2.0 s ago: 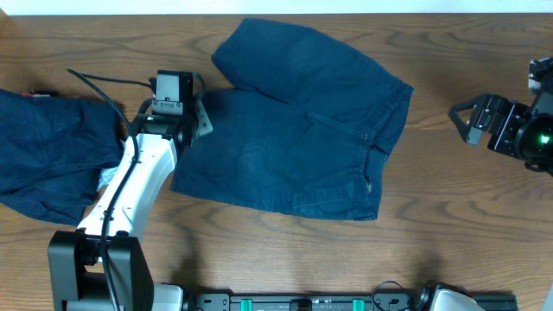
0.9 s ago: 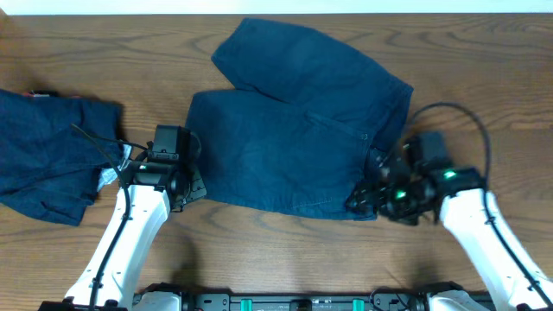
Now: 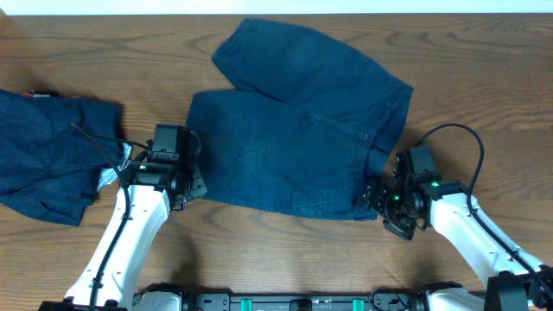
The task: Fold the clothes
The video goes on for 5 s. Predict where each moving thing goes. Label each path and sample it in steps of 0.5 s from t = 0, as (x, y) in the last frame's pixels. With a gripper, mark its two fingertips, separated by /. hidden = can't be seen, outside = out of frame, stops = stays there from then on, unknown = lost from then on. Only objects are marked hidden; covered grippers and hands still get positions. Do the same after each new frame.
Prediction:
navy blue shorts: (298, 125) (298, 124) (317, 130) (324, 131) (325, 131) (326, 131) (327, 124) (323, 131) (329, 145) (339, 156) (339, 153)
robot's left gripper: (176, 191)/(193, 185) (176, 191)/(193, 185) (175, 189)/(197, 182) (203, 196)/(229, 189) (216, 209)/(241, 203) (234, 200)/(235, 200) (225, 180)/(226, 179) (203, 181)/(204, 181) (201, 194)/(202, 194) (205, 166)/(206, 166) (222, 121)/(223, 121)
robot's right gripper: (354, 203)/(384, 225) (355, 202)/(358, 204) (389, 197)/(389, 197) (402, 198)/(402, 198) (401, 198)/(401, 198) (405, 198)/(405, 198) (426, 165)/(426, 165) (423, 161)/(423, 161) (413, 189)/(413, 189) (428, 209)/(428, 209) (432, 209)/(432, 209)

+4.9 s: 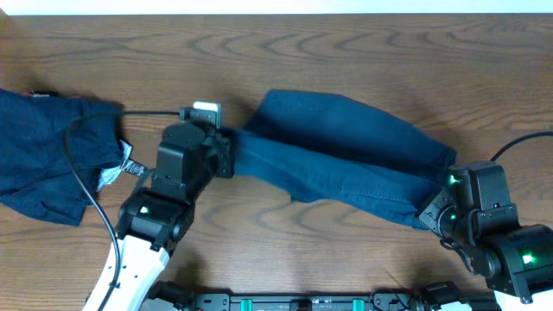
navy blue shorts: (339, 154) (339, 152) (342, 150) (349, 147) (348, 135) (346, 110) (281, 133) (216, 156) (193, 164) (233, 150) (273, 136)
robot's left gripper: (221, 132)/(222, 132) (229, 121)/(230, 121) (234, 114)/(235, 115) (247, 107)/(248, 107) (250, 96)/(251, 97) (205, 100)/(206, 101) (146, 93)/(147, 93) (59, 103)/(61, 103) (121, 51)/(122, 51) (220, 7)/(221, 7) outside
robot's right gripper: (432, 209)/(432, 209) (432, 203)/(432, 203) (443, 178)/(443, 178) (447, 168)/(447, 168) (454, 162)/(454, 162) (456, 109)/(456, 109) (483, 83)/(483, 83) (463, 89)/(463, 89) (442, 72)/(442, 72) (442, 69)/(442, 69) (439, 79)/(440, 79)

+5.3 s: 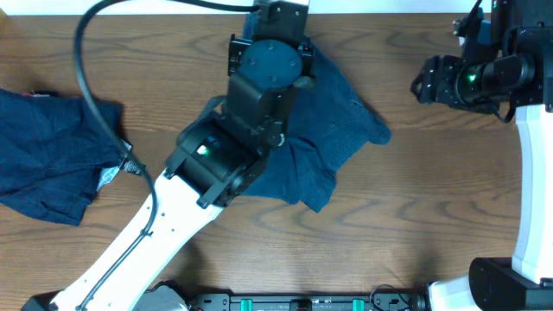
navy blue shorts: (296, 127) (296, 127) (296, 127) (296, 127) (296, 127) (295, 128) (294, 128) (292, 128) (291, 128) (297, 122) (322, 98)
robot's left gripper: (275, 10)/(276, 10) (273, 14)/(274, 14) (268, 19)/(269, 19) (267, 22)/(268, 22) (265, 25)/(266, 25) (263, 32)/(264, 32) (263, 32)/(264, 32) (263, 32)/(264, 32) (263, 32)/(264, 32) (263, 32)/(264, 32) (235, 9)/(236, 9)
robot's right gripper: (413, 87)/(448, 94) (373, 105)/(413, 118) (365, 127)/(390, 147) (369, 91)/(390, 112) (400, 102)/(439, 97) (398, 121)/(439, 117) (361, 148)/(399, 140) (349, 130)/(383, 121) (347, 130)/(371, 123) (359, 126)/(359, 126) (438, 54)/(438, 54)

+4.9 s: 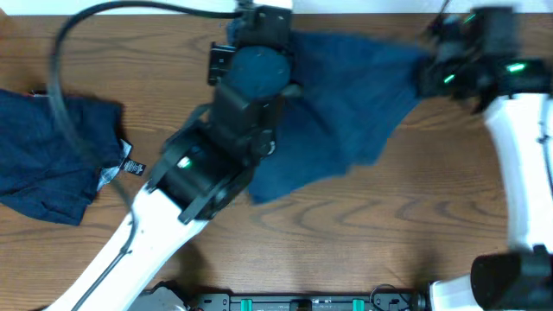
navy blue shorts: (315, 104) (347, 73) (347, 101) (347, 88) (345, 83) (332, 55) (321, 33) (318, 35) (315, 36) (324, 81) (328, 112)
robot's left gripper: (249, 14)/(251, 14) (175, 14)/(177, 14) (173, 18)/(175, 18) outside outside outside outside outside outside (187, 60)/(188, 60) (206, 77)/(207, 77)
robot's right gripper: (417, 75)/(417, 75) (483, 32)/(483, 32) (499, 27)/(499, 27) (503, 17)/(503, 17) (482, 32)/(482, 32) outside outside outside outside (421, 61)/(421, 61) (412, 104)/(412, 104)

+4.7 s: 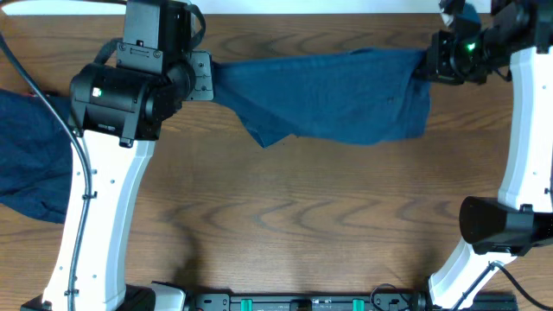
navy blue shorts: (327, 96) (329, 124) (334, 105) (339, 75) (340, 23) (333, 87) (335, 41) (315, 2) (356, 58) (343, 94) (336, 99)
robot's left gripper: (189, 67)/(190, 67) (216, 79)/(217, 79) (246, 41)/(247, 41) outside outside outside outside outside (223, 7)/(225, 8) (226, 18)/(227, 18) (254, 10)/(255, 11)
robot's right gripper: (417, 74)/(417, 74) (409, 113)/(409, 113) (422, 113)/(422, 113) (426, 78)/(426, 78) outside outside outside outside (455, 45)/(455, 45) (415, 97)/(415, 97) (412, 114)/(412, 114)

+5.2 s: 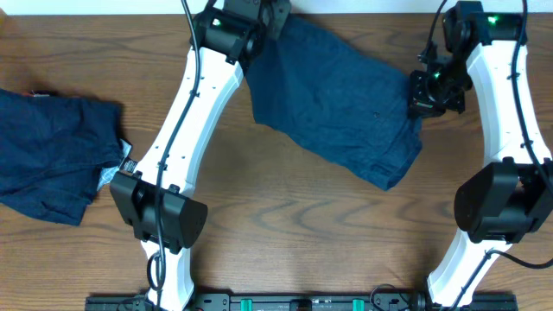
navy blue shorts: (333, 101) (327, 106) (321, 105) (332, 101) (348, 101) (364, 100) (364, 100) (364, 100) (377, 88) (390, 80) (402, 78)
robot's left gripper: outside (265, 14)/(266, 14) (274, 17)/(275, 17) (275, 18)/(275, 19) (276, 31)/(303, 49) (271, 40)/(306, 63) (235, 55)/(271, 74) (232, 64)/(269, 81) (233, 76)/(269, 92) (253, 89)/(287, 102) (285, 58)/(318, 69)
robot's right gripper: (410, 116)/(410, 116) (392, 138)/(392, 138) (377, 163)/(377, 163) (402, 126)/(402, 126) (433, 124)/(433, 124) (438, 106)/(472, 130) (447, 107)/(481, 133) (420, 132)/(449, 157) (423, 133)/(423, 133) (472, 84)/(485, 94) (477, 54)/(510, 78)

